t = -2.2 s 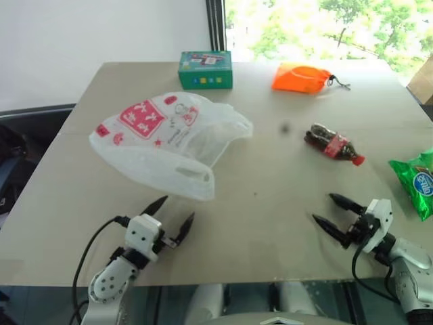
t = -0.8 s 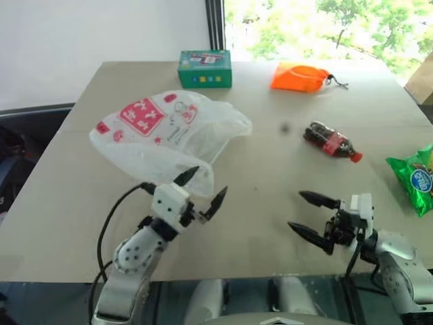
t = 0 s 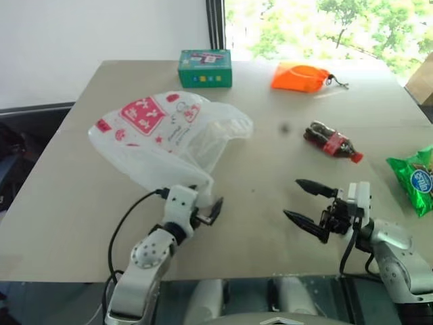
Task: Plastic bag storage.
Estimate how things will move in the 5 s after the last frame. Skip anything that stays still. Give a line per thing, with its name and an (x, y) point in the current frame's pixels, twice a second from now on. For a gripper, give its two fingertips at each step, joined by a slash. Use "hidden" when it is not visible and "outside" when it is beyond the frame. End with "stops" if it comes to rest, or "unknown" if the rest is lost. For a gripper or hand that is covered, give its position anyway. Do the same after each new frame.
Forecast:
white plastic bag with red print: (170, 140) (168, 139) (164, 136) (159, 133) (158, 135) (155, 136) (157, 138) (149, 148) (155, 136) (155, 143) (148, 154)
small cola bottle: (332, 142) (332, 142) (331, 142) (329, 140) (316, 141) (285, 143) (234, 154) (191, 164) (202, 122) (204, 116) (199, 124)
green chip bag: (419, 179) (419, 179) (418, 178) (415, 176) (414, 174) (411, 171) (413, 171) (406, 167) stops
left gripper: (196, 185)/(223, 197) (186, 189)/(203, 195) (178, 184)/(183, 187) (162, 168)/(166, 168) (156, 161)/(159, 159) (160, 165)/(162, 163) (172, 172)/(175, 170) (192, 184)/(196, 183) (195, 188)/(199, 188) (189, 205)/(193, 205) (181, 223)/(185, 223)
right gripper: (283, 211)/(296, 180) (283, 205)/(296, 177) (283, 195)/(298, 170) (297, 167)/(312, 148) (307, 147)/(318, 132) (281, 155)/(289, 135) (233, 166)/(239, 144) (189, 171)/(194, 153) (200, 128)/(209, 112) (216, 115)/(230, 100) (214, 120)/(232, 104)

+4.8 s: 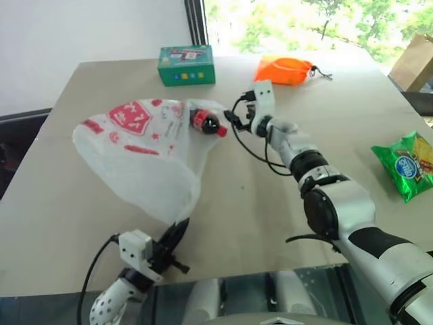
white plastic bag with red print: (153, 150) (144, 158) (145, 154) (150, 139) (147, 142) (142, 142) (140, 139) (163, 132) (217, 125) (246, 131) (244, 138)
small cola bottle: (202, 120) (196, 129) (198, 128) (200, 127) (197, 127) (200, 127) (199, 126) (211, 127) (247, 129) (280, 132) (274, 130)
green chip bag: (405, 165) (405, 165) (406, 165) (406, 166) (401, 163) (405, 165) (405, 165) (410, 167) (415, 170) (412, 169) (409, 168)
left gripper: (185, 218)/(189, 217) (176, 229)/(181, 228) (177, 217)/(181, 216) (185, 177)/(189, 176) (192, 177)/(196, 175) (179, 173)/(183, 172) (179, 170)/(183, 169) (183, 156)/(187, 154) (195, 140)/(198, 139) (208, 149)/(211, 149) (213, 181)/(216, 182)
right gripper: (224, 112)/(241, 97) (207, 127)/(223, 113) (226, 122)/(229, 120) (250, 112)/(256, 110) (243, 122)/(258, 118) (226, 128)/(239, 114) (227, 121)/(229, 117) (256, 109)/(259, 106) (312, 101)/(314, 98) (348, 118)/(351, 113) (379, 164)/(391, 153)

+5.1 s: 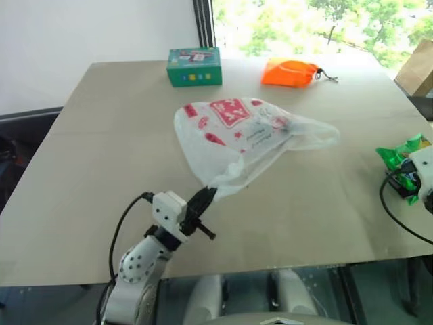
white plastic bag with red print: (244, 139) (247, 140) (244, 139) (247, 139) (248, 139) (247, 139) (233, 132) (231, 126) (229, 124) (228, 124) (226, 125)
small cola bottle: (273, 129) (275, 129) (272, 129) (276, 129) (278, 129) (277, 129) (274, 128) (271, 125) (268, 125) (266, 126) (262, 126)
green chip bag: (409, 168) (417, 162) (408, 110) (340, 139) (302, 174) (298, 165) (281, 147) (281, 133) (271, 124) (242, 129) (223, 131)
left gripper: (214, 188)/(217, 188) (214, 186)/(219, 187) (206, 178)/(210, 178) (208, 179)/(212, 180) (212, 181)/(216, 181) (216, 184)/(220, 185) (218, 186)/(222, 187) (215, 181)/(220, 183) (211, 175)/(215, 176) (206, 165)/(210, 166) (202, 157)/(208, 159)
right gripper: (386, 173)/(399, 161) (391, 168)/(398, 162) (398, 121)/(403, 116) (348, 149)/(350, 144) (315, 177)/(315, 174) (314, 167)/(314, 164) (287, 144)/(287, 141) (288, 125)/(288, 121) (284, 120)/(284, 111) (265, 140)/(266, 121) (263, 148)/(272, 127)

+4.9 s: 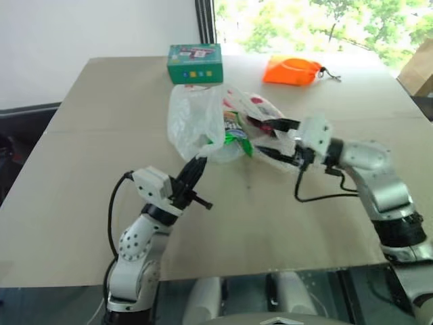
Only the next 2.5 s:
white plastic bag with red print: (225, 125) (227, 129) (228, 131) (231, 119) (237, 65) (241, 86)
small cola bottle: (262, 126) (262, 126) (262, 126) (264, 123) (267, 106) (267, 112)
green chip bag: (223, 131) (222, 132) (222, 133) (225, 126) (233, 93) (230, 115)
left gripper: (204, 157)/(207, 158) (198, 160)/(216, 165) (196, 168)/(229, 170) (202, 138)/(207, 139) (162, 23)/(168, 23) (153, 56)/(172, 56)
right gripper: (255, 146)/(261, 122) (288, 156)/(304, 147) (289, 160)/(303, 156) (297, 135)/(301, 135) (325, 23)/(329, 22) (325, 49)/(339, 43)

